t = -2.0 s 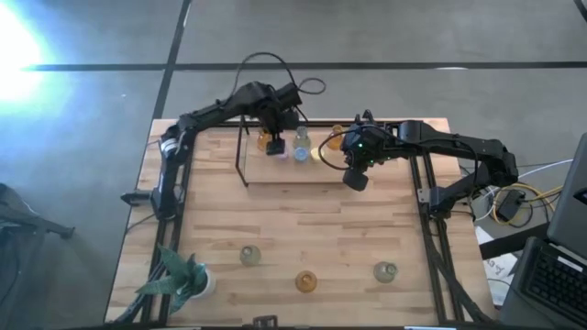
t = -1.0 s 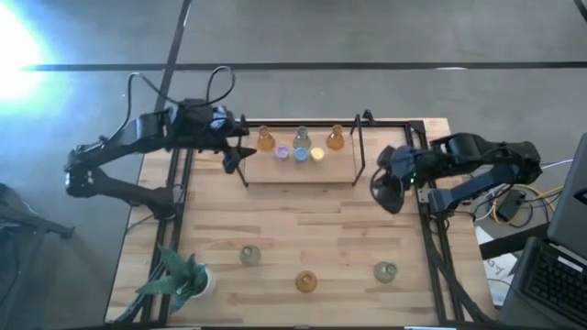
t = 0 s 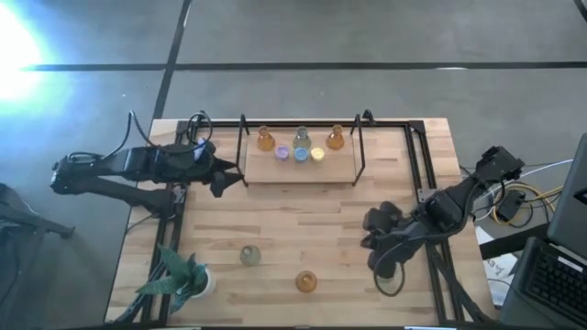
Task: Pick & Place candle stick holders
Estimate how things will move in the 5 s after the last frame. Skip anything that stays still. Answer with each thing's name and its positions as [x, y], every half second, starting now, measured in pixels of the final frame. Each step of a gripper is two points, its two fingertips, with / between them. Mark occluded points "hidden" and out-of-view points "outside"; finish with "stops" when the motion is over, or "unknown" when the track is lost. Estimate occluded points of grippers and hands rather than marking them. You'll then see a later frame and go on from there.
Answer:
green glass candlestick holder: [385, 272] [385, 272] hidden hidden hidden [382, 267] [368, 239] [353, 210] [342, 184] [344, 168] [338, 161]
robot's left gripper: [236, 166]/[244, 176] [232, 156]/[241, 170] [227, 155]/[236, 171] [226, 152]/[236, 168] [227, 151]/[237, 168] stops
robot's right gripper: [363, 246]/[363, 244] [328, 254]/[330, 249] [372, 262]/[382, 255] [380, 267]/[394, 261] [391, 272]/[403, 268] [391, 272]/[400, 269] [390, 273]/[391, 272] [362, 239]/[363, 238] [349, 181]/[349, 181] [347, 164]/[348, 163] [344, 155]/[344, 154]

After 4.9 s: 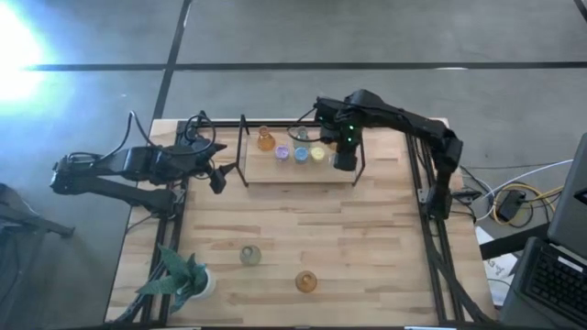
robot's right gripper: [343, 155]/[343, 155] [340, 155]/[340, 154] [339, 161]/[339, 160] [339, 162]/[339, 161] [338, 158]/[338, 157] [339, 159]/[339, 157] [339, 157]/[339, 153] [341, 166]/[343, 160] [322, 232]/[322, 226] [301, 261]/[303, 253] [303, 280]/[305, 268]

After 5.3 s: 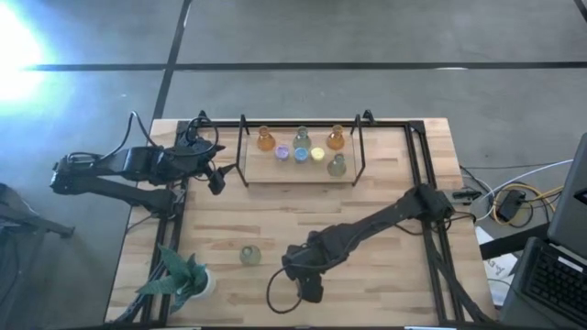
amber glass candlestick holder: [306, 281] [306, 281] [314, 276] hidden [297, 185] [302, 170] stops
robot's right gripper: [306, 280]/[308, 269] [308, 284]/[310, 273] [312, 273]/[312, 272] [307, 222]/[307, 222] [299, 176]/[300, 176] [306, 165]/[307, 164] [305, 166]/[305, 165] [303, 163]/[304, 162] stops

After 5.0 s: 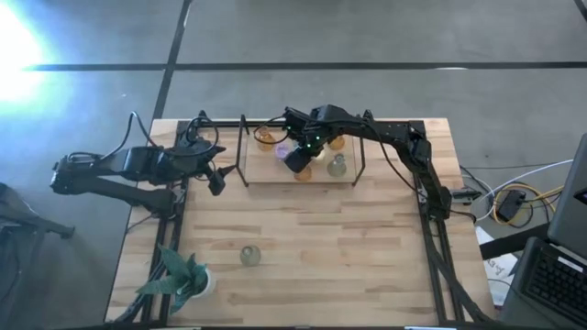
green glass candlestick holder: [250, 256] [250, 256] [250, 256] [250, 256] [250, 256] [251, 255] [251, 254] hidden [260, 191] [266, 176] [270, 168]
robot's left gripper: [226, 149]/[236, 166] [232, 163]/[238, 181] [238, 205]/[235, 220] [240, 231]/[233, 246] [249, 234]/[242, 249] [253, 238]/[247, 251] [253, 243]/[249, 251] [250, 240]/[249, 242] [261, 202]/[262, 204] [262, 170]/[263, 171] [270, 162]/[270, 163]
robot's right gripper: [301, 161]/[305, 158] [304, 160]/[308, 156] [323, 178]/[325, 175] [329, 184]/[332, 181] stops

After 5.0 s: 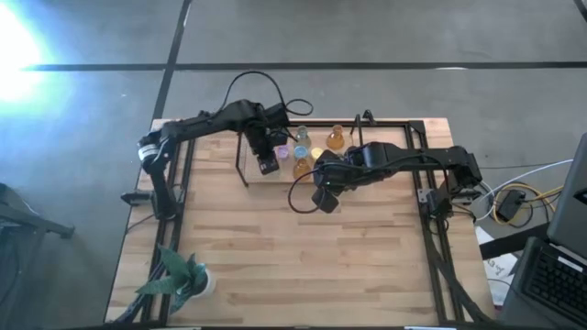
robot's left gripper: [270, 162]/[270, 163] [267, 159]/[268, 160] [267, 157]/[267, 158] [265, 161]/[266, 163] [264, 158]/[265, 160] [263, 156]/[264, 159] [262, 150]/[264, 155] [264, 135]/[264, 141] [213, 135]/[213, 143] [200, 151]/[200, 158] [212, 171]/[212, 178]
robot's right gripper: [327, 182]/[329, 180] [328, 181]/[329, 179] [328, 181]/[329, 179] [328, 181]/[329, 179] [328, 181]/[329, 179] [328, 181]/[329, 179] [328, 181]/[329, 179] [333, 172]/[334, 170] [366, 156]/[366, 156] [378, 170]/[378, 170] [367, 195]/[367, 194]

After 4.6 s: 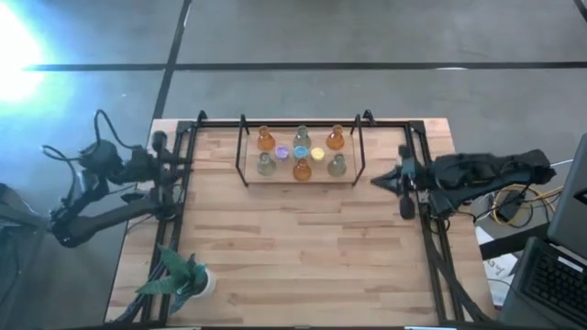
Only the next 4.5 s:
robot's left gripper: [205, 160]/[205, 168] [214, 171]/[214, 178] [210, 175]/[209, 182] [229, 172]/[229, 178] [232, 175]/[233, 182] stops
robot's right gripper: [372, 181]/[372, 181] [371, 194]/[371, 194] [385, 191]/[385, 191] [381, 191]/[381, 191] [384, 186]/[384, 186] [376, 193]/[376, 193] [369, 191]/[369, 191] stops

